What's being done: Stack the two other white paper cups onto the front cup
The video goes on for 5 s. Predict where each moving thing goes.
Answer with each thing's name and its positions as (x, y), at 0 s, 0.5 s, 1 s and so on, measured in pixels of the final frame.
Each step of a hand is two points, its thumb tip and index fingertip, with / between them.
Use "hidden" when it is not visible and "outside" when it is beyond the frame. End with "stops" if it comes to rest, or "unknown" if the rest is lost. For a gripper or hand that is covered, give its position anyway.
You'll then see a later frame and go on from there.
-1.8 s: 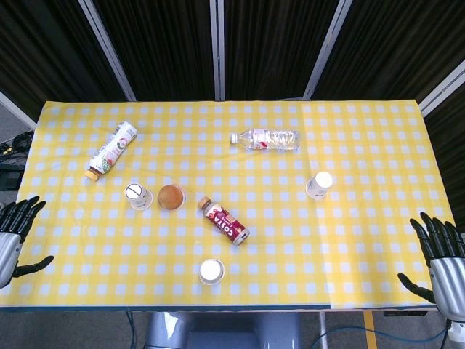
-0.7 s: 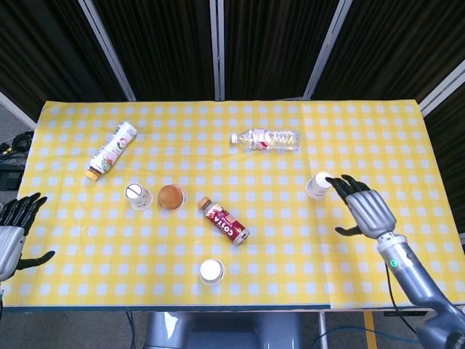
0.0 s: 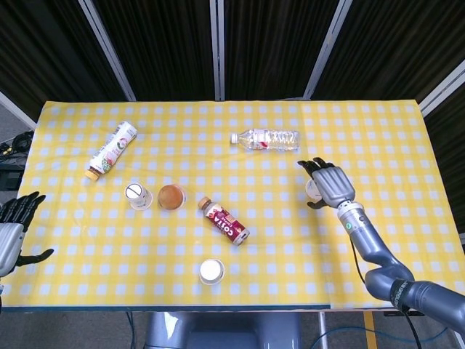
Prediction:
white paper cup: (319, 185) (318, 185) (315, 186) (294, 206) (255, 241) (223, 264) (213, 269) hidden (211, 271) stops
left robot hand: (53, 250)/(45, 196) (53, 250)/(45, 196) (55, 251)/(49, 197) (56, 252)/(50, 197) (54, 252)/(47, 196) (52, 251)/(43, 195) (51, 250)/(42, 195) (51, 250)/(43, 195) (50, 250)/(42, 195) (56, 248)/(48, 193) (88, 228)/(90, 178)
right robot hand: (307, 204)/(298, 162) (315, 195)/(307, 163) (313, 192)/(306, 169) (295, 213)/(285, 195) (256, 249)/(242, 235) (220, 271)/(207, 262) (208, 277)/(193, 270) (203, 279)/(178, 271) (212, 277)/(184, 262) (299, 252)/(267, 221) (344, 250)/(331, 207)

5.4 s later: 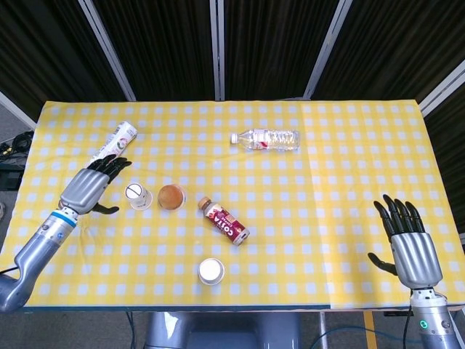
white paper cup with black line: (138, 196) (138, 197) (139, 194) (154, 205) (187, 244) (202, 260) (204, 267) (207, 267) stops
left robot hand: (118, 209)/(132, 163) (132, 207)/(142, 173) (133, 203)/(138, 180) (146, 214)/(152, 192) (176, 252)/(187, 230) (190, 268)/(206, 246) (189, 275)/(214, 253) (188, 273)/(225, 245) (185, 261)/(221, 235) (186, 256)/(217, 242) (190, 269)/(222, 258)

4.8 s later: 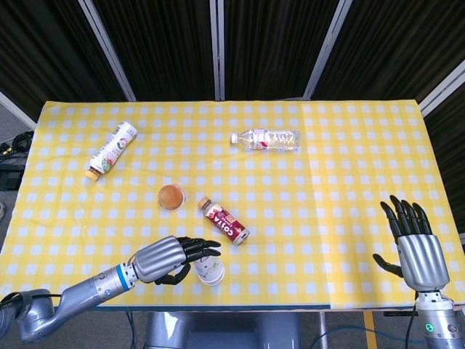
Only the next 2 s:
left robot hand: (189, 265)/(220, 254) (193, 275)/(225, 265) (199, 283)/(230, 276) (201, 279)/(232, 272) (147, 248)/(162, 210)

